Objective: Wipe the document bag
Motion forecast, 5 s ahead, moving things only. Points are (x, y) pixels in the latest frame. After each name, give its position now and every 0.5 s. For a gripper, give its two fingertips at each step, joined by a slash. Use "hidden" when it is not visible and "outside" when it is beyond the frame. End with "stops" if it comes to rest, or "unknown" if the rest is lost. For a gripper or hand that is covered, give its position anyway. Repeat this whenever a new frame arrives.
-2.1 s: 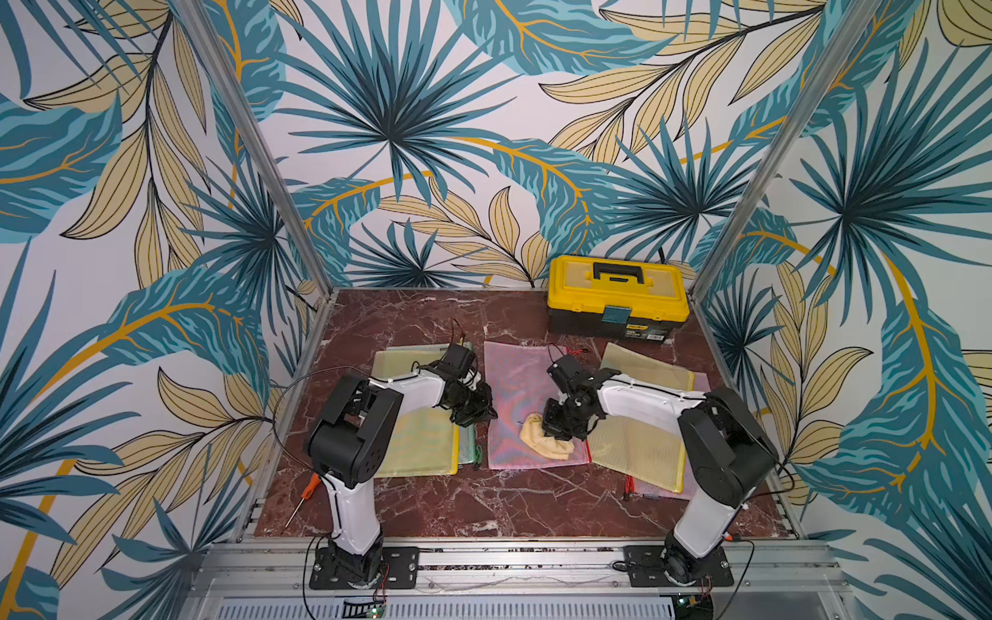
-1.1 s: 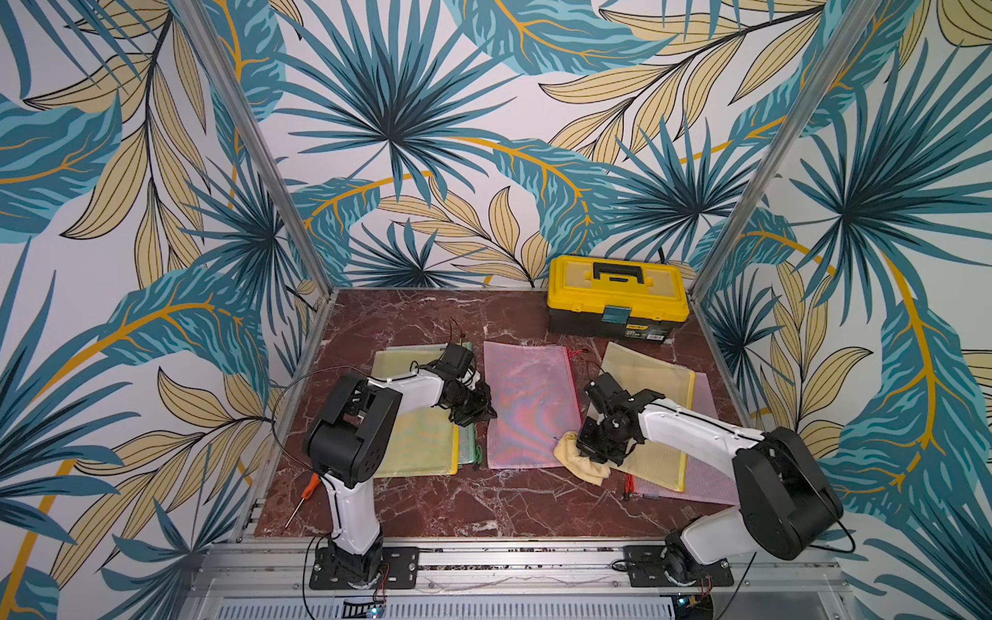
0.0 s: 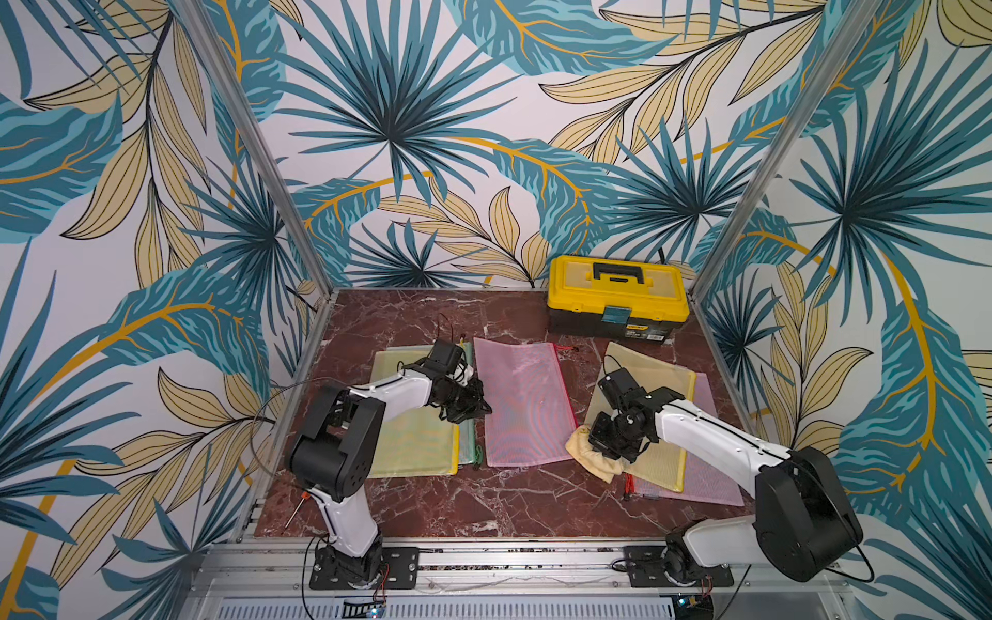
pink mesh document bag: (524, 403) (403, 350) (400, 384) (407, 385) (421, 405) (460, 414) (520, 410) stops
pale yellow cloth: (595, 453) (587, 442) (584, 443) hidden hidden (543, 412) (607, 418) (588, 421) (572, 426) stops
robot's left gripper: (490, 410)/(491, 410) (424, 356)/(424, 355) (420, 361)/(421, 361) (423, 378)/(424, 378) (439, 371)/(439, 371) (488, 390)/(488, 390) (554, 396)/(578, 401) (486, 381)/(520, 381) (479, 398)/(504, 394) (475, 401)/(497, 397) (477, 406)/(496, 403)
robot's right gripper: (595, 449)/(598, 451) (588, 437)/(591, 439) (584, 441)/(587, 442) (523, 391)/(526, 392) (425, 420)/(428, 421) (557, 401)/(559, 402) (621, 415)/(625, 416) (580, 414)/(584, 415) (571, 423)/(574, 424) stops

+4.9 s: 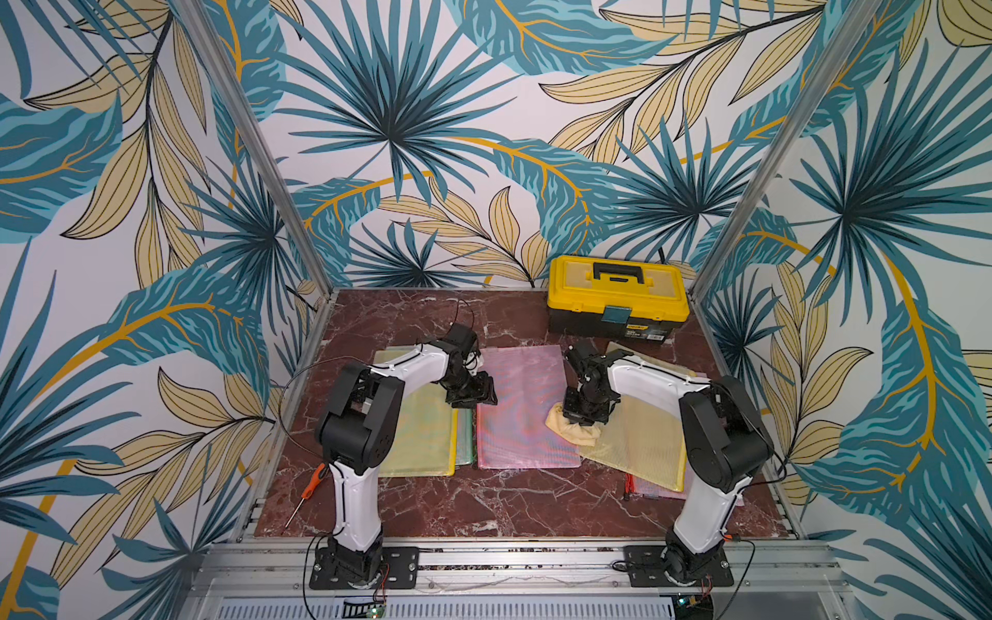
pink mesh document bag: (524, 409) (524, 409) (529, 417) (531, 420) (528, 425) (526, 430) (524, 431) (525, 423) (525, 413) stops
pale yellow cloth: (573, 426) (573, 426) (529, 414) (548, 380) (511, 381) (534, 382) (546, 396) (555, 407) (565, 417) (568, 429) (530, 445)
robot's left gripper: (476, 406)/(496, 403) (483, 406)/(488, 405) (488, 415)/(489, 415) (489, 419)/(489, 419) (484, 425)/(485, 425) (485, 426)/(485, 426) (484, 425)/(484, 424) (485, 416)/(485, 416) (485, 412)/(485, 412) stops
robot's right gripper: (573, 423)/(576, 424) (573, 423)/(576, 424) (529, 411)/(532, 411) (544, 380)/(547, 381) (489, 383)/(491, 384) (558, 374)/(561, 376) (518, 398)/(520, 399) (512, 404)/(514, 405) (571, 413)/(574, 414) (515, 431)/(518, 432) (527, 438)/(531, 439)

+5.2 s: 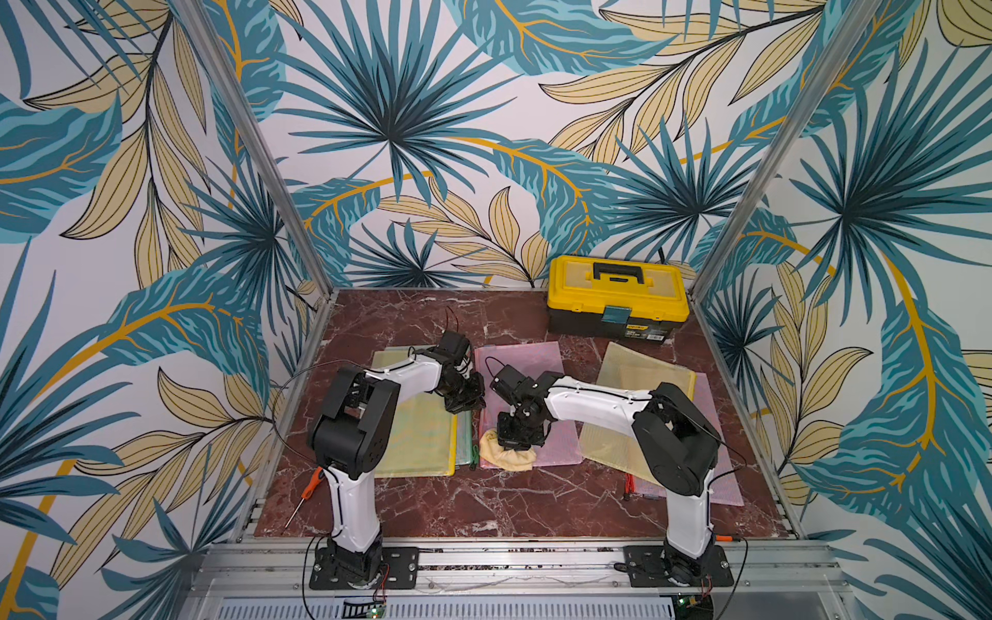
pink mesh document bag: (524, 406) (525, 403) (559, 375) (608, 372) (641, 423) stops
yellow mesh document bag: (409, 414) (409, 414) (409, 414) (409, 414) (409, 414) (409, 414) (409, 414) (409, 414) (408, 414) (473, 386) (548, 415)
pale yellow cloth: (508, 451) (590, 450) (632, 402) (681, 372) (686, 385) (640, 390) (594, 389) (587, 388) (585, 390) (584, 391) (606, 399)
robot's left gripper: (484, 405)/(484, 405) (485, 405)/(486, 405) (512, 373)/(512, 373) (595, 345)/(595, 345) (595, 405)/(604, 405) (496, 359)/(532, 358) (449, 405)/(471, 404) (448, 405)/(461, 404) (451, 407)/(451, 406) (495, 365)/(495, 365) (558, 400)/(559, 400)
robot's right gripper: (507, 447)/(510, 448) (590, 450)/(593, 452) (624, 360)/(628, 362) (696, 378)/(700, 380) (712, 396)/(716, 399) (647, 393)/(651, 395) (594, 384)/(597, 385) (590, 385)/(593, 387) (586, 387)/(589, 388) (585, 386)/(588, 388) (613, 397)/(616, 399)

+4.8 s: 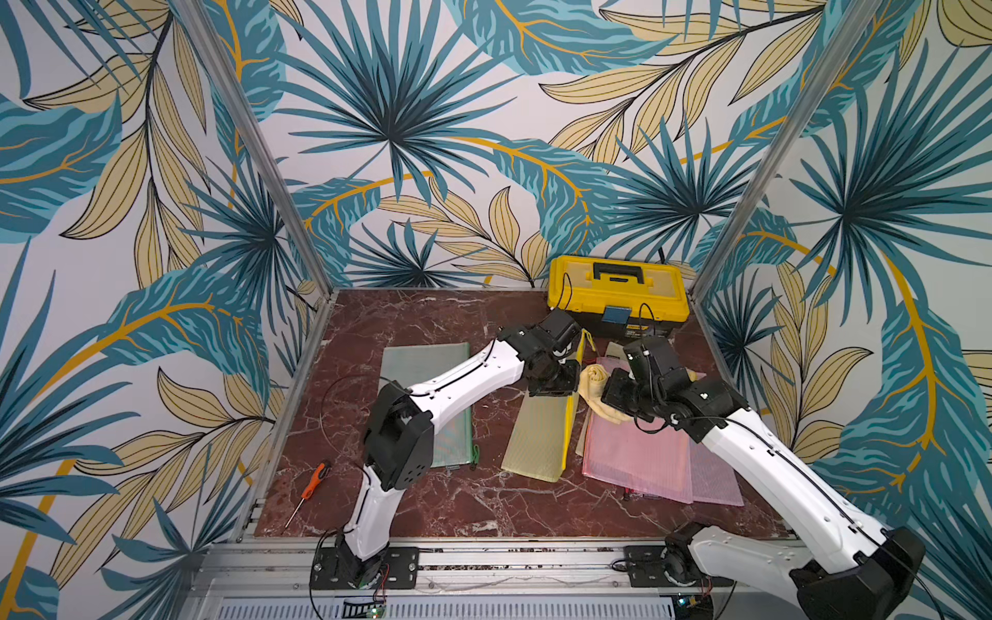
yellow mesh document bag: (547, 415) (546, 414) (522, 413) (483, 419) (512, 413) (518, 412) (518, 413) (519, 414) (530, 420) stops
pale yellow cloth: (603, 394) (607, 408) (598, 409) (596, 409) (599, 407) (569, 419) (562, 425) stops
robot's left gripper: (570, 391)/(570, 391) (529, 406)/(529, 406) (530, 388)/(530, 388) (477, 402)/(477, 401) (535, 397)/(563, 396) (463, 388)/(500, 386) (473, 399)/(501, 397) (471, 400)/(494, 396) (489, 412)/(506, 405) (474, 417)/(496, 410) (482, 417)/(505, 411)
robot's right gripper: (606, 389)/(609, 391) (612, 405)/(616, 407) (601, 406)/(605, 408) (595, 405)/(598, 406) (604, 403)/(607, 404) (563, 413)/(567, 414) (558, 424)/(562, 425) stops

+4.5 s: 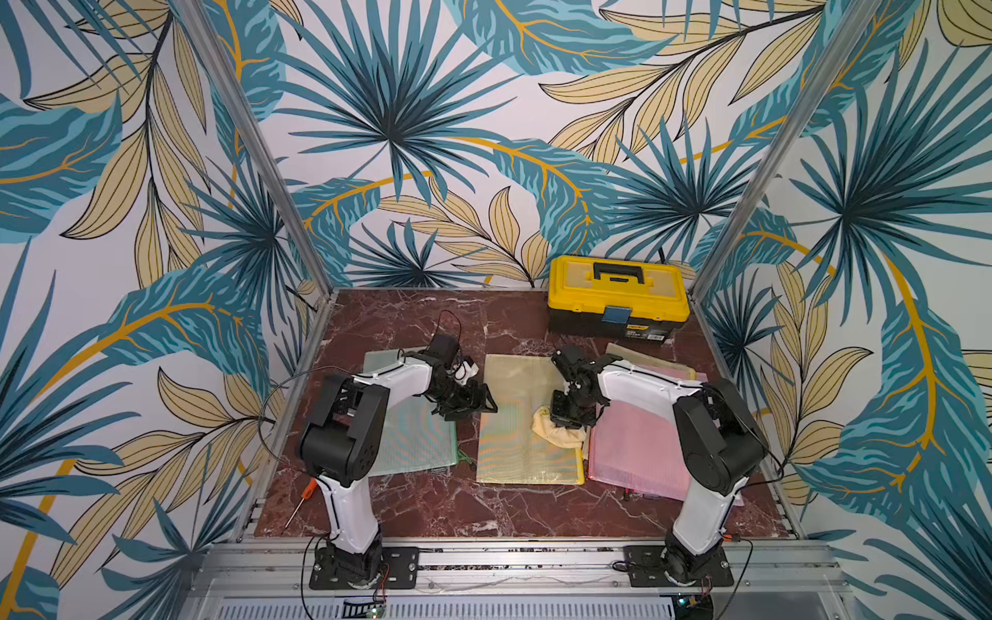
pale yellow cloth: (560, 428) (560, 428) (560, 428) (560, 428) (560, 428) (556, 428) (504, 405) (502, 364) (506, 379) (562, 388) (554, 402)
robot's left gripper: (474, 417)/(496, 410) (482, 417)/(505, 411) (501, 417)/(521, 409) (503, 420)/(519, 412) (495, 418)/(498, 417) (490, 430)/(490, 430) stops
robot's right gripper: (558, 425)/(560, 426) (557, 425)/(560, 426) (557, 426)/(560, 427) (557, 426)/(560, 427) (557, 426)/(560, 427) (555, 425)/(558, 426) (501, 401)/(504, 401) (501, 362)/(504, 362) (489, 383)/(492, 383) (569, 385)/(572, 386) (524, 403)/(527, 405)

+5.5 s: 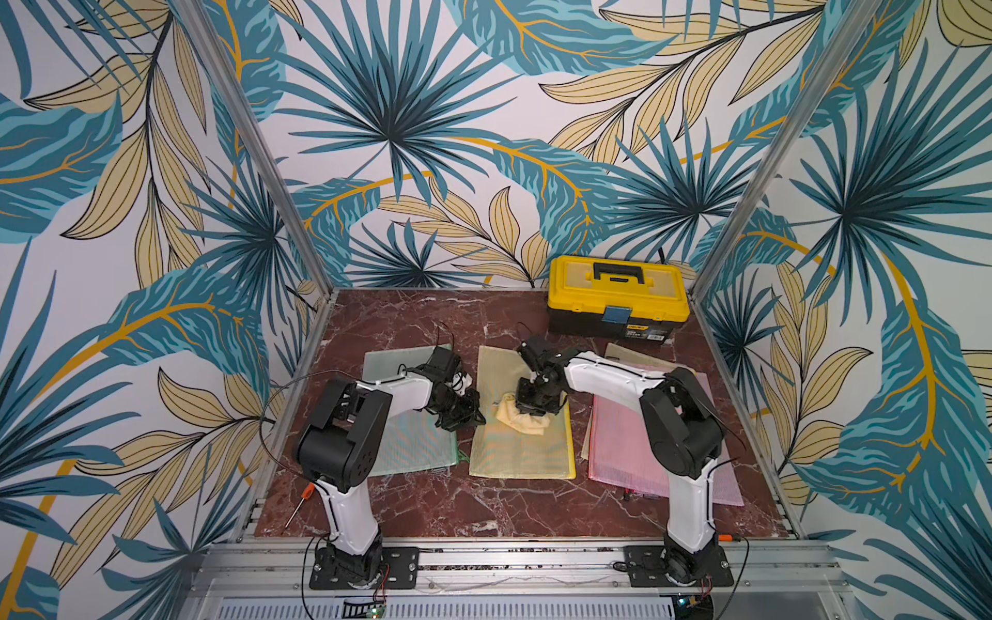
yellow mesh document bag: (522, 414) (521, 412) (518, 398) (513, 394) (511, 394) (510, 392) (511, 392) (513, 393) (476, 366) (379, 379) (446, 372)
pale yellow cloth: (522, 414) (567, 420) (501, 434) (563, 432) (516, 446) (525, 437) (550, 415) (512, 397) (549, 384) (565, 397) (569, 405)
robot's left gripper: (484, 422)/(484, 422) (482, 420)/(483, 419) (482, 409)/(482, 408) (481, 405)/(481, 405) (479, 405)/(479, 404) (477, 403)/(478, 403) (478, 404)/(478, 404) (480, 407)/(480, 407) (467, 383)/(467, 383) (381, 378)/(381, 378) (484, 377)/(484, 377)
robot's right gripper: (523, 411)/(526, 412) (567, 417)/(570, 418) (499, 431)/(502, 432) (560, 428)/(563, 429) (515, 445)/(518, 445) (525, 433)/(528, 434) (534, 415)/(537, 416) (495, 388)/(498, 389) (559, 379)/(561, 380) (563, 393)/(566, 395) (572, 403)/(575, 405)

